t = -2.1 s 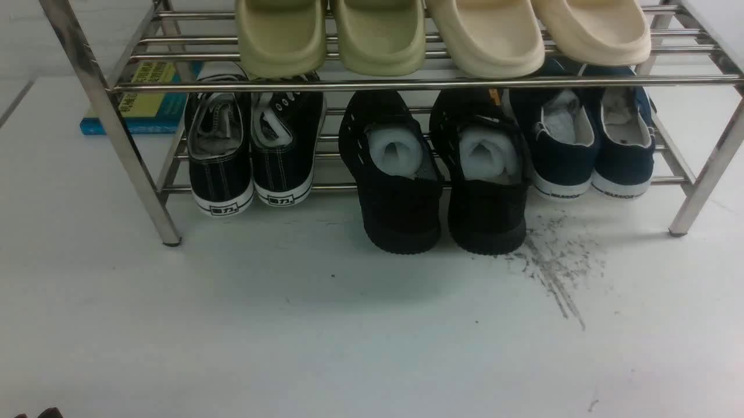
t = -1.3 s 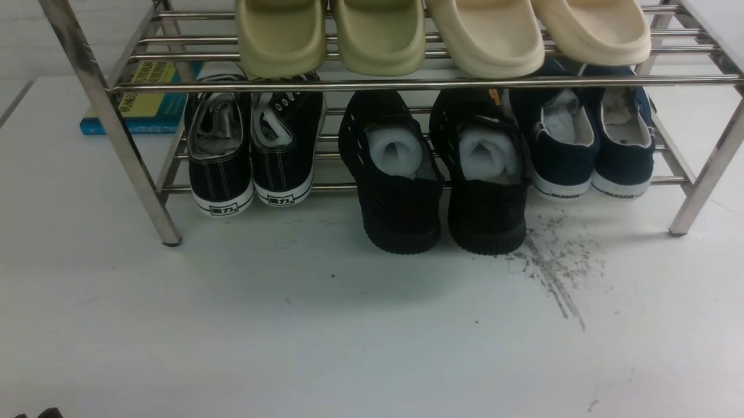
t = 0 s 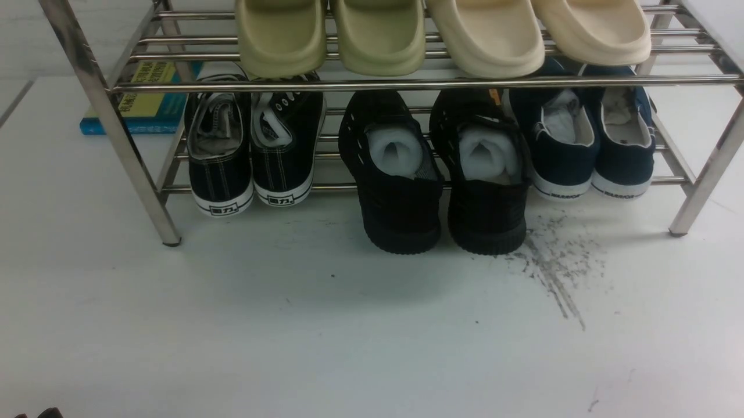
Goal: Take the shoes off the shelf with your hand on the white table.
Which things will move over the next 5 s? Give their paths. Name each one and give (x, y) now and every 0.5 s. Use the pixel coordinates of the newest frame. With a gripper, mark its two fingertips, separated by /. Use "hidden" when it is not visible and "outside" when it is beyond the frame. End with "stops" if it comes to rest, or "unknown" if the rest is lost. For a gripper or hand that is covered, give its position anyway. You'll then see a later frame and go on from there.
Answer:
black mesh sneaker: (392, 171) (392, 171) (392, 171) (392, 171) (392, 171) (392, 171) (393, 170) (396, 169) (378, 176) (355, 185) (381, 272)
robot's right gripper: outside outside outside (643, 297)/(644, 296) (468, 217)/(470, 216) (376, 178)/(406, 162) (358, 192)/(394, 171) (374, 188)/(376, 187) (378, 177)/(380, 176) (313, 181)/(316, 180) (342, 254)/(344, 253)

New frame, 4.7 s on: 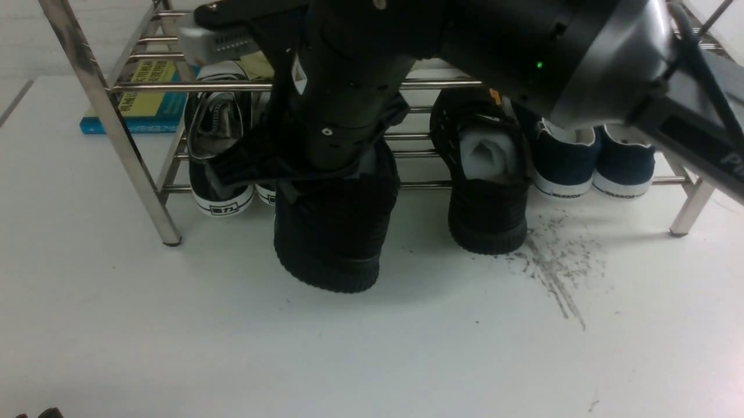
black mesh sneaker: (338, 195) (402, 310) (412, 340) (394, 327) (387, 322) stops
robot's right gripper: (295, 188)/(298, 187) (370, 302)/(373, 300) (386, 365)/(389, 363) (358, 362)/(361, 360) (354, 370)/(358, 368) (335, 375)/(372, 358) (318, 288)/(377, 255) (452, 156)/(452, 156) (472, 177)/(503, 165) (457, 193)/(499, 170) (454, 192)/(485, 175)

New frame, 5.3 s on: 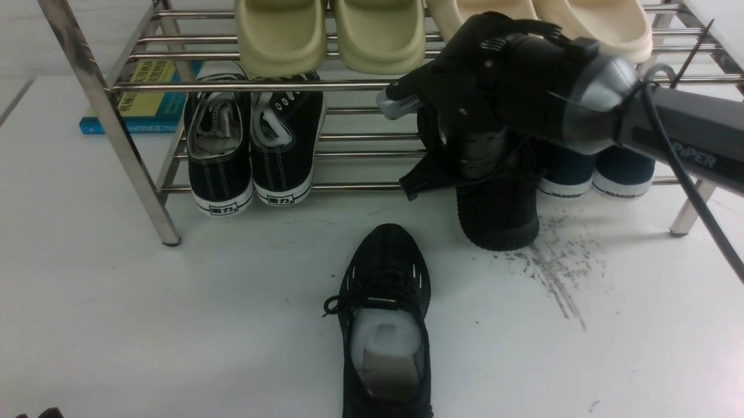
black mesh sneaker: (482, 167) (493, 179) (453, 203) (563, 336) (503, 326) (491, 316) (487, 317) (483, 317) stops
robot's right gripper: (469, 183)/(471, 182) (480, 180)/(481, 179) (447, 191)/(449, 190) (556, 343)/(559, 342) (492, 337)/(496, 336) (464, 323)/(469, 322) (458, 349)/(465, 347) (413, 340)/(456, 334) (437, 284)/(496, 270) (633, 178)/(637, 176) outside

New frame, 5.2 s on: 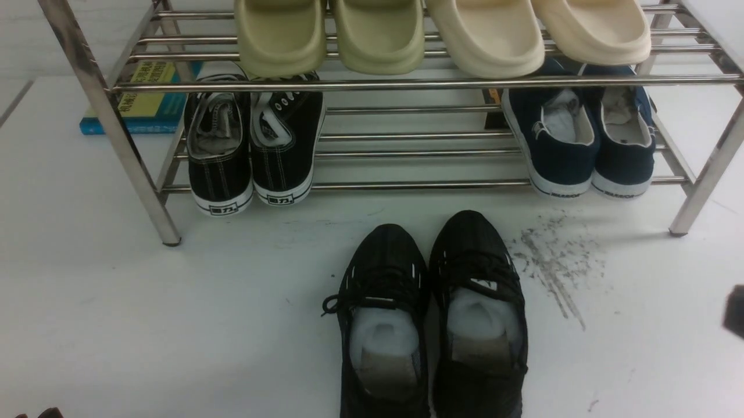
robot's right gripper: (736, 309)/(737, 309) (653, 351)/(654, 349) (652, 355)/(654, 351) outside outside outside stops

